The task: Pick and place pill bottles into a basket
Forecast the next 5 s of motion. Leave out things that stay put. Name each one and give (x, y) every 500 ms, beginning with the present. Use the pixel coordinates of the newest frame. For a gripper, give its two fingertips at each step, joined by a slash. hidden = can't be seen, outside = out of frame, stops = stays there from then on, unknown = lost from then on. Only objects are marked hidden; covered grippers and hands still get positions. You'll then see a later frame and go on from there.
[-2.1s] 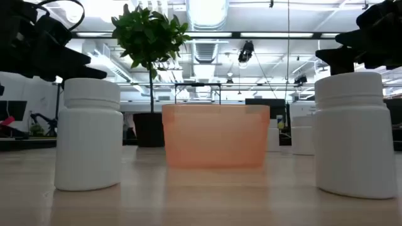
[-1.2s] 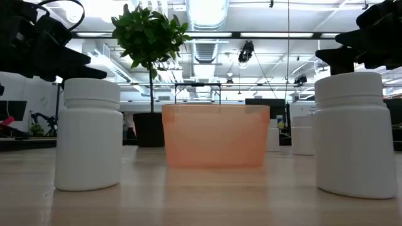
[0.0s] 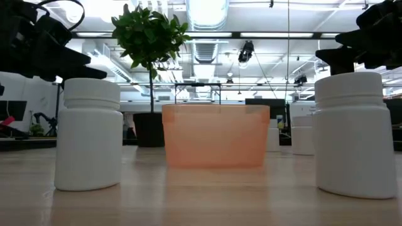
robot's right gripper: (333, 41)/(315, 54) (333, 41)/(315, 54) (333, 41)/(315, 54) (333, 37)/(316, 56) outside/(316, 26) outside/(327, 1) outside outside outside outside outside

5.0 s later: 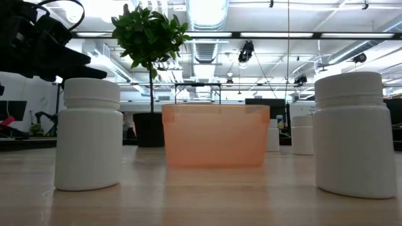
robot's right gripper: outside outside outside outside/(312, 18) (371, 14)/(331, 41) (386, 57)/(345, 73) (389, 82)/(346, 94) (381, 93)/(339, 103) (385, 105)/(342, 112) (383, 108)/(343, 114) (384, 113)/(347, 118)

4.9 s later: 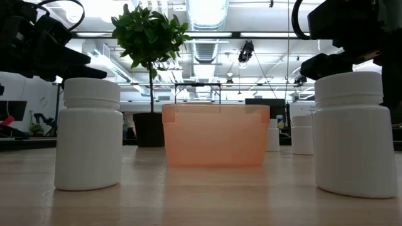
white pill bottle: hidden hidden (340, 92) (293, 55) (254, 38) (237, 36) (239, 53) (244, 94) (236, 108) (238, 110) (239, 113)
robot's right gripper: (384, 113)/(347, 117) (376, 112)/(348, 116) (346, 68)/(327, 77) (290, 27)/(279, 38) (255, 11)/(246, 24) (238, 13)/(231, 25) (239, 32)/(232, 41) (243, 71)/(236, 76) (238, 85)/(231, 90) (239, 89)/(231, 93) (239, 89)/(231, 94)

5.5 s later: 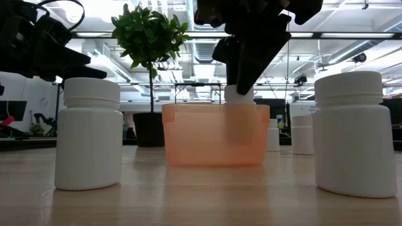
white pill bottle: (241, 116) (241, 123) (242, 130) (242, 133) stops
robot's right gripper: (242, 92)/(233, 97) (242, 93)/(233, 97) (244, 92)/(234, 98) (247, 91)/(234, 98) (252, 61)/(239, 72) (253, 4)/(243, 26) outside outside outside outside outside/(328, 25)

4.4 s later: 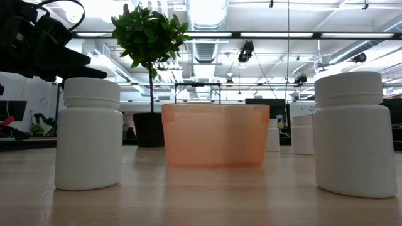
robot's right gripper: outside outside/(333, 28) outside/(315, 42) (393, 6)/(306, 53) (394, 37)/(305, 74) (392, 50)/(305, 82) (383, 99)/(294, 119) (393, 113)/(316, 124) (386, 92)/(313, 110) (385, 75)/(316, 96) (374, 75)/(319, 93)

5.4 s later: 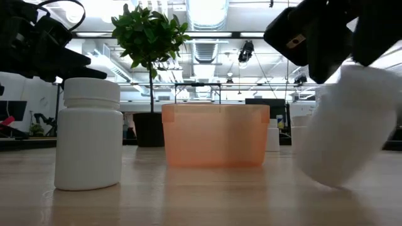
white pill bottle: (348, 126) (302, 148) (312, 148) (316, 146) (317, 145) stops
robot's right gripper: (352, 73)/(320, 86) (316, 69)/(311, 72) (321, 86)/(310, 103) (329, 65)/(325, 97) (348, 41)/(352, 71) (365, 63)/(371, 87) (369, 69)/(370, 93) (380, 73)/(368, 92) (385, 80)/(361, 94) (368, 92)/(347, 106) (376, 112)/(351, 124)

